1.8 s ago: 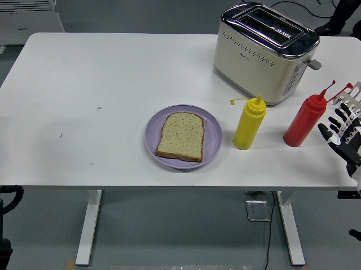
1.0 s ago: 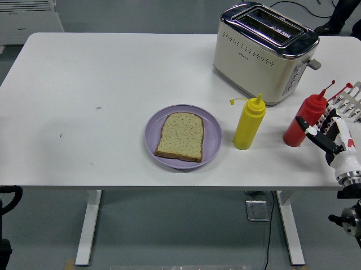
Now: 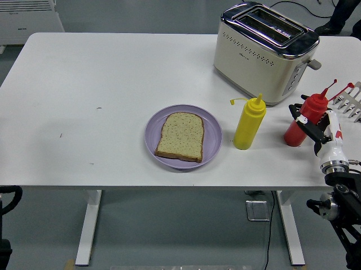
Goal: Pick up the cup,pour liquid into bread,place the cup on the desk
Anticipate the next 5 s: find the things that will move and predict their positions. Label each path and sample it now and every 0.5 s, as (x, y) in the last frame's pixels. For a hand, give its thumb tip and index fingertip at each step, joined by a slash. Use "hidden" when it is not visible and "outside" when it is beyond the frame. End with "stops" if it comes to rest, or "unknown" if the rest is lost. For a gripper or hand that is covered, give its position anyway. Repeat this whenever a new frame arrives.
red squeeze bottle: (306, 119) (315, 120) (321, 113) (335, 79) (306, 57) (285, 49) (272, 49) (260, 56) (248, 55) (243, 44) (244, 37)
right robot hand: (291, 106)/(302, 96) (298, 101)/(305, 105) (306, 91)/(311, 98) (315, 58)/(319, 65) (275, 49)/(280, 51) (261, 59)/(264, 35) (252, 68)/(250, 35) (242, 77)/(234, 45) (230, 76)/(221, 45) (225, 64)/(216, 33) (225, 56)/(217, 24)

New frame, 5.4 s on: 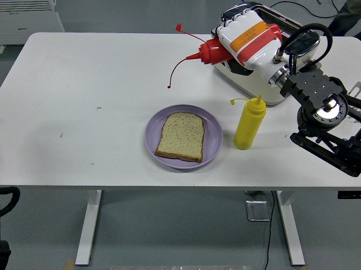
red squeeze bottle: (239, 46) (280, 22) (345, 20) (358, 57) (348, 85) (327, 104) (305, 114) (305, 116) (305, 118) (305, 120) (306, 122)
right robot hand: (221, 63)/(213, 33) (258, 31)/(258, 4) (318, 0)/(324, 0) (349, 25)/(351, 29) (338, 60)/(339, 67) (314, 85)/(316, 90) (291, 96)/(295, 100) (292, 98)/(295, 102) (292, 100)/(296, 104) (290, 105)/(294, 108) (291, 108)/(300, 98)

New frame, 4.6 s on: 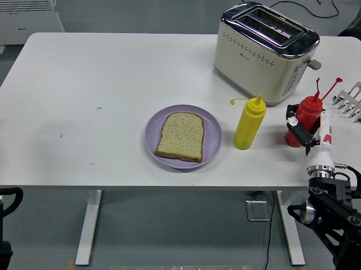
right robot hand: (290, 106)/(293, 109) (292, 108)/(302, 95) (292, 113)/(311, 95) (297, 121)/(323, 99) (314, 128)/(344, 106) outside outside outside outside outside outside
human hand: outside outside outside outside outside outside outside outside (351, 33)/(345, 44) (341, 60)/(333, 73) (333, 90)/(320, 101)

